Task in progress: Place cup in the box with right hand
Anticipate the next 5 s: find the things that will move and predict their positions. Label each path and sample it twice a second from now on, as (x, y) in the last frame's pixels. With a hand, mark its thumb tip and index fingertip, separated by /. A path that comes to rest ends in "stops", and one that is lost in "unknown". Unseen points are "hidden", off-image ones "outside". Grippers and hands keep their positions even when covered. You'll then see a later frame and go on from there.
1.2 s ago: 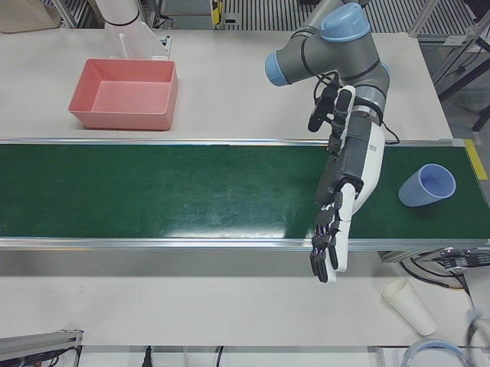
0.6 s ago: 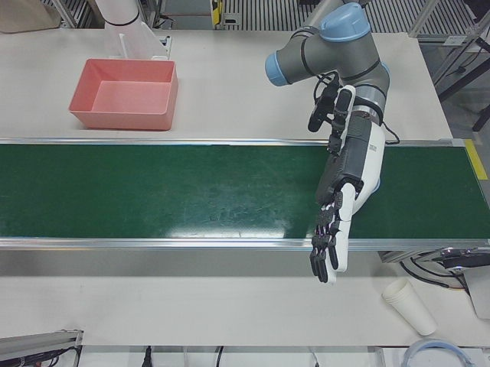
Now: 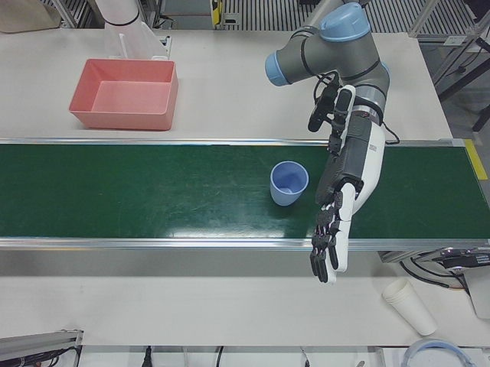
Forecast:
blue plastic cup: (289, 183) (231, 183) (173, 182) (115, 182) hidden hidden hidden hidden hidden hidden hidden

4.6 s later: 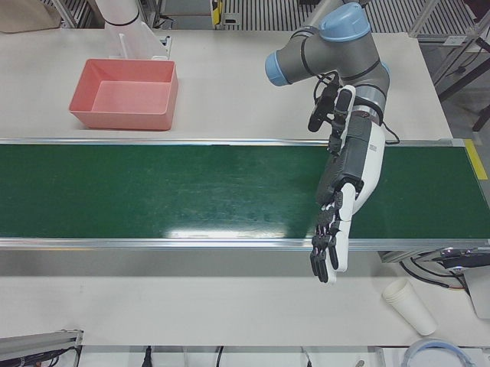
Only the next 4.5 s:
blue plastic cup: hidden hidden hidden (28, 43) (62, 43) (79, 65) (91, 95) (97, 105) stops
left robot hand: outside outside outside (40, 37)/(52, 46) (72, 37)/(86, 46) (78, 29)/(99, 52) (75, 17)/(105, 59) (46, 8)/(68, 54) (24, 3)/(35, 48) outside

